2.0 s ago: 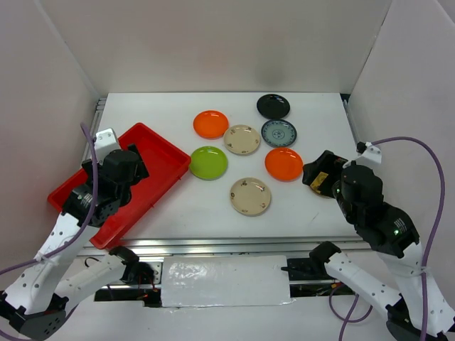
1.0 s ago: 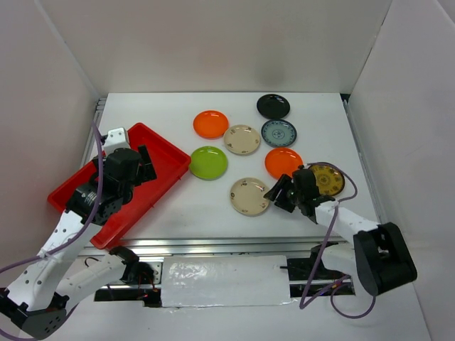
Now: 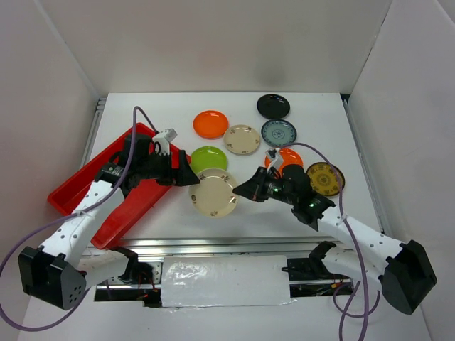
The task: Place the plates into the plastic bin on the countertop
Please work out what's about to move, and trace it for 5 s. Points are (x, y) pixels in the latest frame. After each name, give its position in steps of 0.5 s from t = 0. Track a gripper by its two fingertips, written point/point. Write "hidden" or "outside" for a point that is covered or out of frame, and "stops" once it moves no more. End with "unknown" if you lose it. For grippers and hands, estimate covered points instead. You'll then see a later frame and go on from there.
cream floral plate: (214, 193) (187, 178) (156, 154) (148, 154) (144, 157) (143, 158) (143, 158) (143, 158) (143, 158) (143, 158) hidden
green plate: (208, 163) (208, 163) (208, 163) (208, 163) (208, 162) (208, 159) (220, 153) (219, 156) (162, 142) (142, 154) (143, 156)
robot's left gripper: (182, 179)/(199, 180) (193, 179)/(193, 179) (138, 150)/(138, 150) (131, 158)/(131, 158) (120, 177)/(133, 159) (126, 159)/(143, 141) (177, 158)/(195, 150) (206, 153)/(206, 153) (138, 146)/(138, 146) (127, 158)/(128, 157) (122, 166)/(134, 148)
robot's right gripper: (234, 189)/(234, 189) (225, 185)/(226, 185) (238, 155)/(254, 162) (230, 164)/(246, 173) (223, 162)/(228, 166) (225, 166)/(225, 166) (240, 158)/(240, 158) (241, 160)/(241, 160) (265, 155)/(281, 168) (276, 165)/(291, 178) (280, 172)/(294, 187)

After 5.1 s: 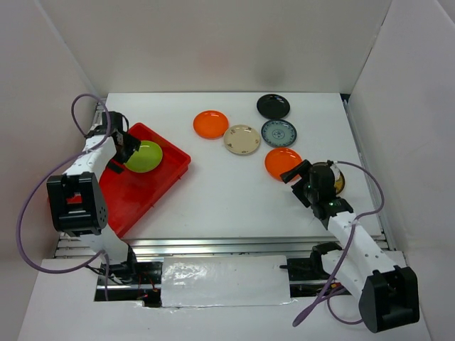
orange plate: (284, 164) (284, 164) (283, 163) (281, 162) (278, 159) (274, 159) (266, 155) (240, 153) (226, 153) (225, 151) (200, 149)
robot's left gripper: (123, 169)/(135, 151) (135, 154)/(153, 138) (137, 150)/(157, 136) (137, 149)/(157, 134) (137, 147)/(157, 133) (132, 146)/(151, 131) (134, 143)/(153, 129) (191, 145)/(205, 138) (201, 152)/(216, 147) (194, 151)/(212, 146) (204, 143)/(204, 143)
robot's right gripper: (282, 175)/(296, 191) (285, 176)/(294, 192) (288, 172)/(291, 179) (286, 169)/(290, 177) (281, 170)/(285, 176) (280, 173)/(281, 174) (279, 172)/(280, 172) (255, 159)/(256, 159) (241, 157)/(241, 157) (246, 153)/(246, 153) (236, 147)/(250, 155)

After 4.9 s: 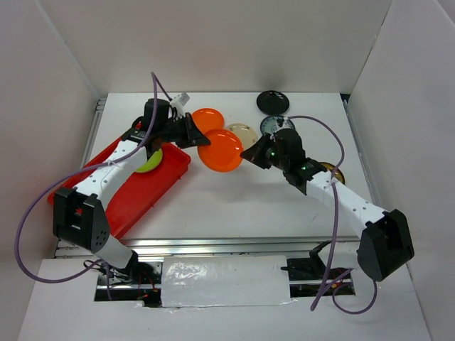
orange plate: (220, 150) (139, 146) (137, 157) (140, 157) stops
yellow patterned plate: (325, 179) (325, 179) (325, 179) (325, 179) (325, 179) (321, 177) (317, 175) (282, 164) (226, 152) (166, 145) (139, 149)
robot's left gripper: (209, 142)/(209, 142) (124, 149)/(124, 149) (119, 163)/(124, 154) (126, 165)/(138, 147) (150, 152)/(170, 138) (165, 155)/(185, 145) (162, 153)/(181, 142) (198, 148)/(212, 144) (212, 149)/(225, 146) (185, 144)/(186, 143) (128, 154)/(129, 153)
robot's right gripper: (241, 154)/(242, 155) (277, 153)/(293, 166) (290, 175)/(305, 190) (300, 180)/(314, 199) (312, 189)/(323, 210) (321, 184)/(326, 202) (325, 188)/(325, 188) (291, 165)/(291, 165) (252, 158)/(252, 158) (254, 143)/(268, 154) (259, 145)/(273, 157)

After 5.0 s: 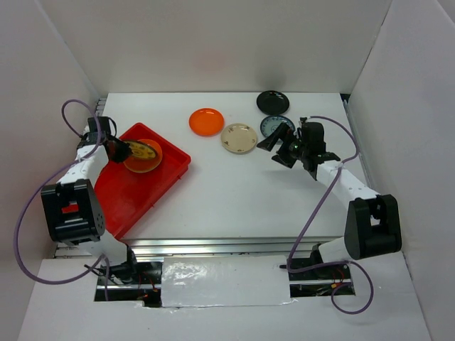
blue patterned plate: (277, 129) (277, 129) (277, 129) (275, 128) (249, 125) (225, 125) (209, 130) (130, 144) (142, 153) stops
robot's left gripper: (128, 154)/(129, 153) (128, 163)/(141, 145) (124, 177)/(138, 159) (128, 148)/(148, 132) (143, 146)/(163, 133) (204, 145)/(218, 138) (203, 134)/(204, 134) (127, 152)/(128, 150) (128, 163)/(141, 144) (126, 177)/(142, 159) (124, 160)/(142, 144)
robot's right gripper: (259, 145)/(273, 157) (265, 144)/(279, 158) (282, 140)/(294, 157) (287, 136)/(291, 144) (290, 145)/(290, 145) (243, 133)/(243, 133) (230, 134)/(240, 142) (233, 138)/(245, 147) (235, 139)/(248, 149) (246, 140)/(259, 153) (252, 145)/(252, 145)

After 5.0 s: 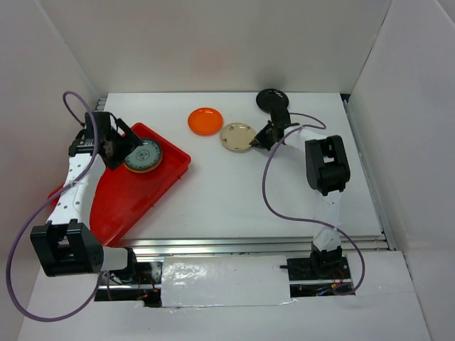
cream floral plate: (238, 136) (209, 138) (170, 143) (143, 150) stops
orange plate: (205, 121) (205, 121) (205, 121) (205, 121) (205, 121) (205, 121) (207, 122) (217, 131) (198, 123) (179, 145) (135, 149)
robot's left gripper: (124, 160)/(142, 144) (186, 146)/(200, 138) (177, 141)/(177, 141) (125, 155)/(126, 154) (125, 165)/(136, 146) (122, 164)/(136, 145) (124, 155)/(139, 137) (130, 155)/(144, 139) (162, 147)/(171, 135) (166, 144)/(166, 144) (121, 154)/(121, 154)
robot's right gripper: (252, 145)/(252, 145) (228, 142)/(228, 142) (218, 144)/(233, 153) (223, 142)/(237, 152) (222, 136)/(237, 147) (218, 124)/(228, 136) (217, 124)/(221, 129) (222, 132)/(222, 132) (216, 129)/(216, 129) (198, 144)/(201, 145) (219, 140)/(233, 150)

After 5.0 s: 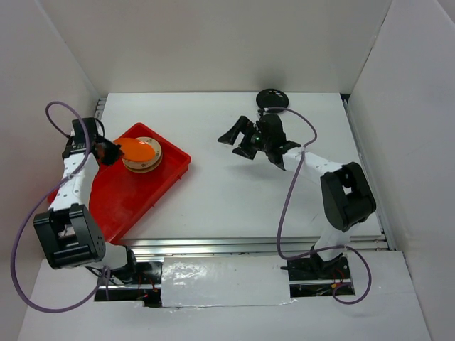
black plate: (272, 101) (272, 101) (272, 101) (272, 101) (272, 101) (271, 98) (245, 109) (190, 127) (182, 141) (164, 141) (136, 137)
robot's left gripper: (121, 154)/(121, 154) (117, 158)/(130, 139) (120, 166)/(137, 149) (131, 157)/(149, 143) (139, 154)/(157, 141) (143, 152)/(161, 139) (141, 151)/(158, 138) (155, 146)/(169, 134) (157, 148)/(165, 140) (145, 143)/(145, 143) (120, 143)/(120, 143)
robot's right gripper: (219, 140)/(233, 150) (231, 137)/(244, 149) (267, 121)/(277, 138) (274, 104)/(278, 122) (281, 98)/(282, 113) (280, 110)/(280, 110) (259, 117)/(259, 117) (211, 131)/(211, 131) (200, 139)/(200, 139) (191, 135)/(204, 144) (214, 139)/(228, 147)

